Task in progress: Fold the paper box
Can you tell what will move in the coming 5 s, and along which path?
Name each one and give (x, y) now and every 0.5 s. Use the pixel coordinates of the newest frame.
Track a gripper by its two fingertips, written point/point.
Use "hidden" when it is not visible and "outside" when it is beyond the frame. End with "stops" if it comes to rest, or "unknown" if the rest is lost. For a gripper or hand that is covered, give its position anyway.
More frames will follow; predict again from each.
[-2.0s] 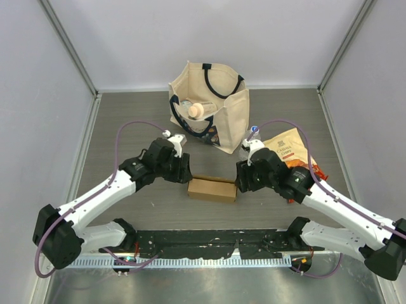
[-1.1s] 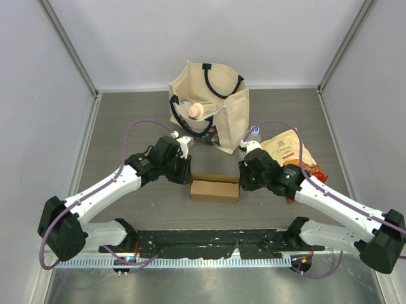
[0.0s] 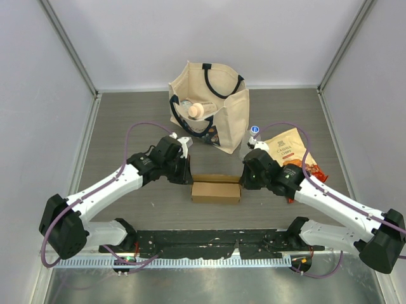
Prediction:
brown cardboard box: (216, 189) (216, 192) (216, 195) (217, 199) (218, 201) (220, 200) (221, 200) (222, 200) (222, 197) (223, 194) (223, 194)
robot's left gripper: (192, 183)/(193, 183) (192, 184)/(192, 184) (191, 187)/(192, 187) (193, 191)/(193, 191) (194, 192)/(195, 192) (195, 194)/(196, 194) (195, 195)/(196, 195) (196, 195)/(197, 195) (195, 196)/(196, 197) (198, 199)/(200, 200) (191, 192)/(205, 195)
robot's right gripper: (241, 183)/(241, 183) (240, 181)/(240, 181) (240, 185)/(240, 185) (235, 188)/(249, 187) (234, 202)/(247, 202) (229, 213)/(240, 217) (226, 205)/(233, 213) (227, 201)/(232, 210) (225, 197)/(227, 205) (227, 192)/(228, 200) (228, 194)/(230, 201)

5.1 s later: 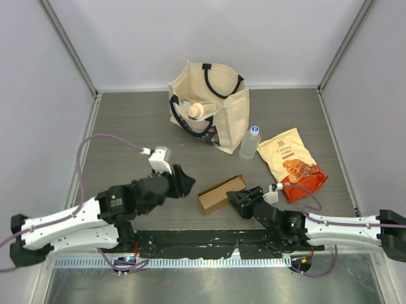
robot's left gripper: (185, 179)/(195, 180) (207, 176)/(211, 176) (224, 187)/(227, 187) (225, 189)/(228, 189) (225, 189)/(229, 190) (225, 189)/(229, 190) (222, 190)/(227, 191) (207, 201)/(210, 201) (196, 202)/(209, 202) (182, 208)/(198, 201) (194, 205)/(205, 198)
robot's right gripper: (228, 194)/(230, 201) (228, 194)/(231, 201) (227, 193)/(230, 200) (231, 198)/(240, 205) (244, 179)/(259, 185) (242, 175)/(253, 178) (244, 182)/(248, 184) (244, 183)/(248, 184) (243, 183)/(247, 184) (240, 184)/(250, 186) (234, 185)/(246, 184)

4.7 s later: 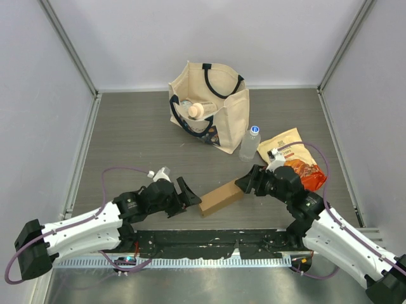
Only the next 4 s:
brown cardboard box: (221, 198) (221, 196) (209, 173) (200, 183) (200, 189) (195, 188) (166, 179) (126, 166) (110, 146)
robot's left gripper: (186, 208)/(200, 199) (197, 203)/(206, 198) (187, 180)/(195, 177) (165, 188)/(184, 187) (196, 182)/(213, 196) (203, 180)/(212, 191) (168, 165)/(179, 171) (126, 156)/(138, 158) (112, 139)/(122, 143)
robot's right gripper: (236, 182)/(248, 183) (233, 184)/(243, 183) (227, 171)/(233, 169) (219, 181)/(229, 177) (238, 169)/(251, 168) (255, 167)/(268, 167) stops

